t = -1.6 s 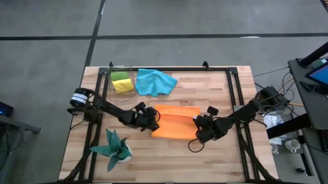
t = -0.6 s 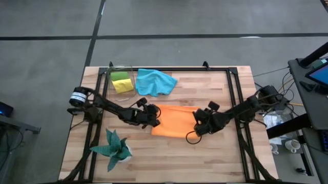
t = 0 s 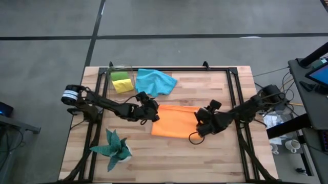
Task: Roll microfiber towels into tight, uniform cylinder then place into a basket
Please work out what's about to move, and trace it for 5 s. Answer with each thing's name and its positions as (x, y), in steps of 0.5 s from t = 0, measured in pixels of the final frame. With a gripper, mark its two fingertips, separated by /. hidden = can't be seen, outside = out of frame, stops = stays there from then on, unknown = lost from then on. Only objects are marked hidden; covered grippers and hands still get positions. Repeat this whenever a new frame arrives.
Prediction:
robot's left gripper: (155, 98)/(159, 104) (158, 100)/(160, 106) (156, 103)/(158, 109) (157, 104)/(157, 110) (157, 107)/(157, 112) (158, 109)/(158, 109) stops
robot's right gripper: (202, 111)/(204, 107) (204, 117)/(206, 113) (203, 118)/(204, 115) (203, 118)/(204, 115) (203, 118)/(204, 115) (203, 117)/(204, 115) (202, 112)/(205, 108) (199, 114)/(202, 112) (197, 115)/(200, 113) stops

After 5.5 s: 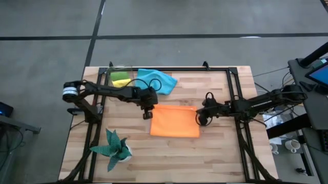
robot's left gripper: (154, 108)/(154, 108) (153, 100)/(153, 100) (154, 100)/(154, 100) (153, 97)/(154, 98) (153, 91)/(155, 97) (157, 106)/(157, 114) (155, 119)/(155, 120) (155, 125)/(155, 125) (159, 130)/(159, 130) (160, 128)/(160, 128) (156, 131)/(156, 132)
robot's right gripper: (196, 112)/(196, 112) (198, 105)/(198, 105) (198, 105)/(198, 105) (198, 106)/(199, 105) (197, 103)/(201, 99) (194, 110)/(198, 105) (190, 120)/(190, 118) (184, 127)/(184, 127) (191, 125)/(191, 125) (192, 121)/(192, 121) (192, 116)/(192, 116)

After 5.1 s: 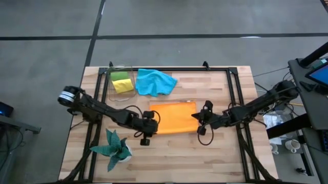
robot's left gripper: (157, 131)/(157, 133) (157, 132)/(156, 139) (155, 131)/(154, 138) (152, 130)/(152, 131) (152, 130)/(152, 130) (152, 130)/(152, 130) (152, 130)/(152, 130) (152, 131)/(152, 131) (151, 137)/(151, 137) (153, 130)/(153, 130) (152, 119)/(152, 119)
robot's right gripper: (192, 115)/(192, 115) (191, 116)/(191, 116) (191, 116)/(191, 116) (190, 121)/(190, 121) (193, 131)/(193, 125) (193, 135)/(192, 130) (194, 137)/(194, 132) (195, 136)/(195, 133) (196, 136)/(196, 136) (196, 129)/(196, 129) (195, 119)/(195, 119)

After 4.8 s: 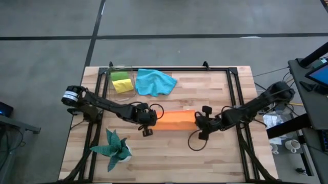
orange microfiber towel: (173, 120) (174, 120) (173, 118) (173, 116) (173, 116) (173, 116) (174, 115) (176, 115) stops
robot's left gripper: (152, 121)/(152, 121) (153, 117)/(153, 117) (152, 113)/(152, 113) (152, 111)/(152, 111) (150, 104)/(152, 107) (152, 106)/(154, 112) (156, 116)/(156, 117) (159, 116)/(159, 116) (161, 118)/(161, 118) stops
robot's right gripper: (195, 123)/(195, 123) (193, 118)/(193, 118) (192, 114)/(192, 114) (192, 112)/(192, 112) (192, 111)/(193, 110) (193, 111)/(195, 106) (186, 119)/(186, 119) (193, 119)/(193, 119) (199, 118)/(199, 118) (202, 113)/(202, 113) (201, 114)/(204, 113)

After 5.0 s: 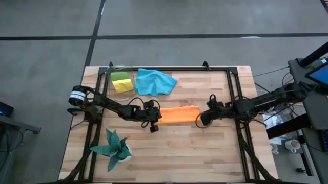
orange microfiber towel: (177, 114) (177, 114) (178, 114) (182, 114) (187, 113) (186, 112) (182, 112) (180, 111) (178, 111) stops
robot's left gripper: (162, 117)/(162, 117) (162, 117)/(162, 117) (162, 117)/(162, 117) (164, 116)/(164, 116) (174, 115)/(174, 115) (193, 114)/(193, 114) (196, 109)/(196, 109) (194, 109)/(194, 109) (188, 110)/(188, 110) (183, 112)/(183, 112) (183, 112)/(183, 112)
robot's right gripper: (201, 114)/(204, 113) (197, 114)/(203, 112) (192, 115)/(197, 112) (197, 112)/(197, 112) (210, 110)/(210, 110) (202, 109)/(202, 109) (199, 109)/(199, 109) (193, 109)/(193, 109) (193, 107)/(193, 107) (190, 106)/(190, 106) (184, 108)/(184, 108)

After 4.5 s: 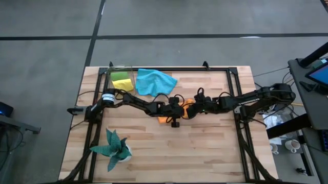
robot's left gripper: (183, 112)/(183, 112) (183, 112)/(183, 112) (184, 112)/(184, 112) (184, 112)/(184, 112) (181, 111)/(181, 111) (175, 101)/(175, 101) (176, 104)/(176, 104) (177, 110)/(177, 110) (177, 114)/(177, 114) (181, 107)/(181, 107) (177, 95)/(177, 95)
robot's right gripper: (190, 106)/(190, 106) (184, 108)/(184, 108) (182, 111)/(184, 109) (181, 115)/(184, 112) (181, 110)/(184, 106) (179, 108)/(182, 104) (177, 107)/(180, 103) (192, 106)/(194, 105) (192, 118)/(192, 118) stops

